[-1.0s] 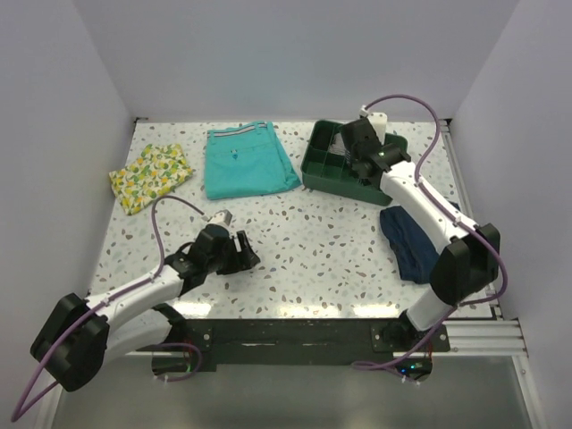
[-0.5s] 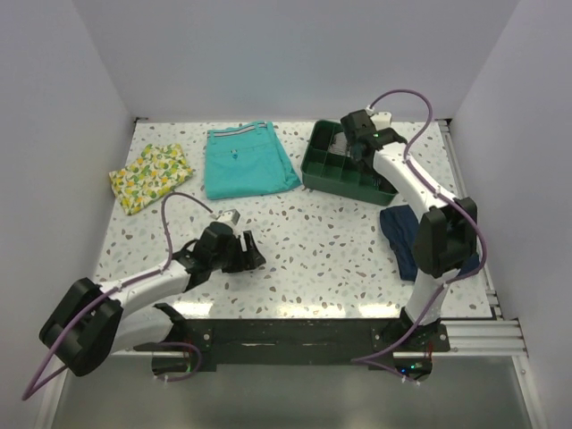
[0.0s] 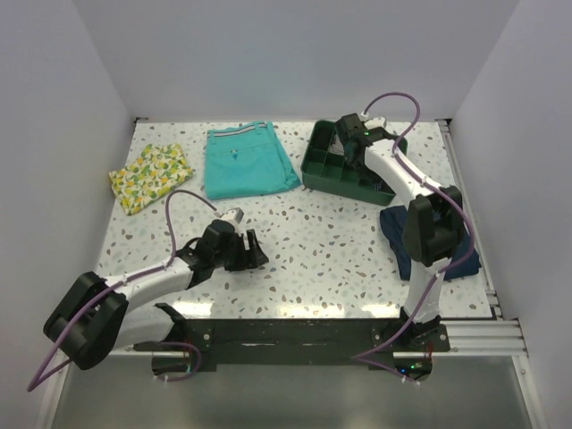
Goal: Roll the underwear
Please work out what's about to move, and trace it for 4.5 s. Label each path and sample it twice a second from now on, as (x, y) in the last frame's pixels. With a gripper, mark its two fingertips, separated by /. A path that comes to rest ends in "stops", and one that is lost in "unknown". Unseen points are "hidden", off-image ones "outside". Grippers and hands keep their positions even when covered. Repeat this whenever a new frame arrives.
robot's left gripper: (249, 261)/(267, 259) (249, 260)/(268, 258) (248, 259)/(267, 257) (248, 259)/(267, 257) (247, 260)/(265, 258) (243, 260)/(262, 258) (243, 252)/(262, 251) (237, 242)/(263, 242) (229, 228)/(257, 228) (224, 215)/(254, 214)
robot's right gripper: (378, 176)/(385, 176) (370, 181)/(377, 180) (368, 184)/(375, 184) (365, 182)/(377, 183) (368, 168)/(378, 169) (371, 170)/(371, 170) (372, 168)/(372, 168) (374, 172)/(394, 177) (382, 206)/(412, 215) (383, 218)/(414, 227)

